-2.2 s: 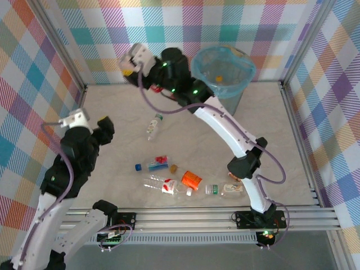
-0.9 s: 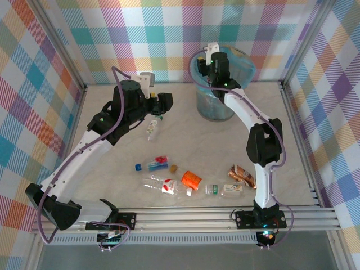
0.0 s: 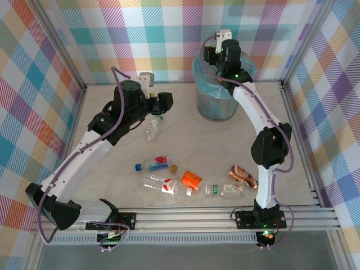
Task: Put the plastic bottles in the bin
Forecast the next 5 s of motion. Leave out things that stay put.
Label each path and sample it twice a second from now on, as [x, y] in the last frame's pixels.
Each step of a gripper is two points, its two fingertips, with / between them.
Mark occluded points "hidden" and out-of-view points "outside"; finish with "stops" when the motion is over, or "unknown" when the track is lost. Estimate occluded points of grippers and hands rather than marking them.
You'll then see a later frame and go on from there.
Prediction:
clear bottle with red and white label: [166, 186] [166, 186] [166, 186] [166, 186] [166, 186] [166, 186] [166, 186] [167, 180] [168, 149] [193, 90] [212, 51]
orange-label bottle: [187, 178] [187, 178] [187, 178] [187, 178] [187, 178] [187, 178] [187, 178] [187, 176] [188, 169] [187, 165] [186, 165]
robot's left gripper: [155, 95]/[170, 95] [154, 96]/[170, 96] [155, 97]/[170, 98] [151, 104]/[168, 107] [145, 126]/[161, 134] [104, 152]/[124, 148] [85, 165]/[104, 156] [83, 166]/[101, 156] [81, 148]/[101, 140] [134, 88]/[154, 88] [162, 80]/[180, 82]
robot's right gripper: [208, 47]/[222, 45] [206, 66]/[216, 64] [207, 67]/[221, 65] [204, 62]/[225, 59] [179, 145]/[188, 131] [152, 181]/[155, 163] [144, 191]/[148, 173] [144, 189]/[147, 177] [135, 165]/[139, 154] [176, 63]/[186, 55] [202, 22]/[216, 16]

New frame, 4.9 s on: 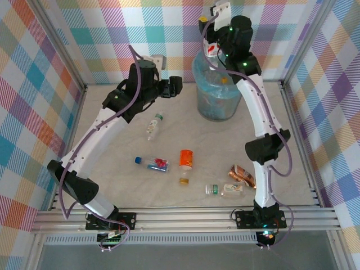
clear bottle with red and white label: [211, 48] [214, 64] [216, 68] [218, 72] [220, 74] hidden [221, 75] stops
robot's left gripper: [161, 79]/[178, 80] [163, 85]/[181, 86] [163, 88]/[181, 90] [163, 89]/[181, 90] [164, 88]/[181, 89] [156, 98]/[174, 100] [158, 125]/[174, 132] [171, 149]/[182, 167] [167, 146]/[178, 165] [166, 144]/[177, 163] [166, 144]/[177, 162]
robot's right gripper: [202, 18]/[215, 13] [205, 37]/[217, 32] [207, 50]/[218, 46] [209, 59]/[224, 56] [208, 36]/[226, 32] [171, 71]/[186, 58] [199, 136]/[212, 127] [210, 187]/[211, 172] [207, 197]/[205, 179] [208, 196]/[206, 182] [208, 195]/[206, 186]

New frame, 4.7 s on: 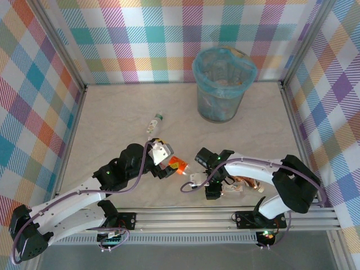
clear bottle with green neck band: [225, 190] [220, 179] [213, 121] [211, 70] [209, 69] [212, 70] [214, 72] hidden [214, 76] stops
robot's left gripper: [166, 144]/[177, 162] [165, 138]/[178, 157] [173, 98]/[189, 117] [165, 83]/[184, 98] [154, 84]/[174, 98] [153, 86]/[173, 99] [150, 88]/[170, 99] [143, 100]/[163, 106] [170, 128]/[184, 141] [194, 160]/[195, 182] [196, 160]/[196, 182]
robot's right gripper: [208, 196]/[206, 185] [203, 189]/[203, 180] [190, 108]/[195, 99] [197, 46]/[205, 40] [198, 51]/[206, 48] [199, 48]/[211, 44] [190, 50]/[201, 46] [187, 85]/[199, 79] [223, 163]/[233, 149] [226, 178]/[234, 165] [231, 178]/[240, 162]

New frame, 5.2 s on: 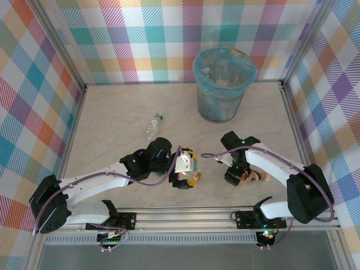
brown coffee bottle: [251, 175] [253, 179] [249, 174] [220, 104] [212, 77] [212, 70] [215, 75] [218, 76] hidden hidden hidden
robot's left gripper: [196, 160]/[196, 182] [197, 162]/[197, 184] [196, 160]/[196, 181] [189, 130]/[198, 151] [178, 108]/[194, 127] [167, 105]/[185, 119] [163, 104]/[182, 117] [161, 107]/[180, 118] [159, 106]/[178, 117] [152, 107]/[171, 116] [138, 109]/[159, 115]
robot's right gripper: [234, 180]/[243, 164] [237, 182]/[243, 170] [234, 173]/[239, 164] [209, 102]/[219, 92] [194, 50]/[204, 42] [199, 64]/[213, 57] [201, 55]/[212, 50] [212, 67]/[221, 63] [213, 70]/[222, 67] [208, 67]/[221, 62] [182, 83]/[195, 72]

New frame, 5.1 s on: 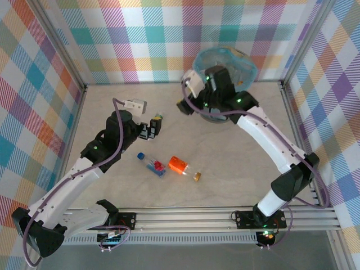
orange-label bottle: [183, 168] [183, 168] [183, 168] [185, 162] [194, 105] [200, 64] [201, 62] [206, 63] [207, 61] stops
robot's left gripper: [135, 112]/[157, 118] [128, 133]/[150, 136] [127, 140]/[148, 143] [126, 140]/[147, 143] [137, 110]/[159, 114] [158, 85]/[178, 92] [159, 88]/[178, 94] [159, 92]/[178, 98] [158, 93]/[177, 99] stops
robot's right gripper: [179, 102]/[190, 89] [172, 159]/[179, 144] [173, 171]/[181, 159] [176, 168]/[182, 160] [178, 101]/[187, 92] [192, 47]/[203, 40] [189, 58]/[204, 50] [193, 40]/[205, 33] [196, 50]/[205, 46] [209, 59]/[220, 54] [198, 57]/[215, 51]

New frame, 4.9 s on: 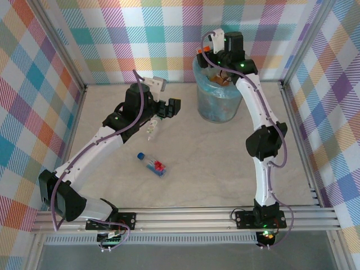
blue-capped bottle: [152, 164] [152, 164] [152, 164] [152, 164] [152, 164] [152, 164] [152, 164] [152, 164] [152, 164] [152, 164] [165, 113]
orange-label bottle: [209, 61] [210, 60] [216, 61] [222, 62] [227, 64] [230, 68] [233, 72] stops
robot's left gripper: [159, 94]/[177, 100] [158, 97]/[177, 102] [158, 97]/[177, 103] [158, 98]/[177, 103] [159, 99]/[177, 104] [159, 99]/[177, 104] [158, 99]/[176, 104] [122, 118]/[143, 118] [96, 149]/[118, 143] [95, 150]/[116, 143] [105, 131]/[126, 127]
robot's right gripper: [201, 56]/[217, 49] [197, 56]/[209, 52] [197, 50]/[207, 47] [218, 34]/[230, 29] [222, 60]/[235, 55] [224, 55]/[240, 50] [212, 56]/[226, 52] [156, 104]/[168, 93] [147, 161]/[159, 149] [153, 172]/[162, 164] [155, 138]/[164, 131]

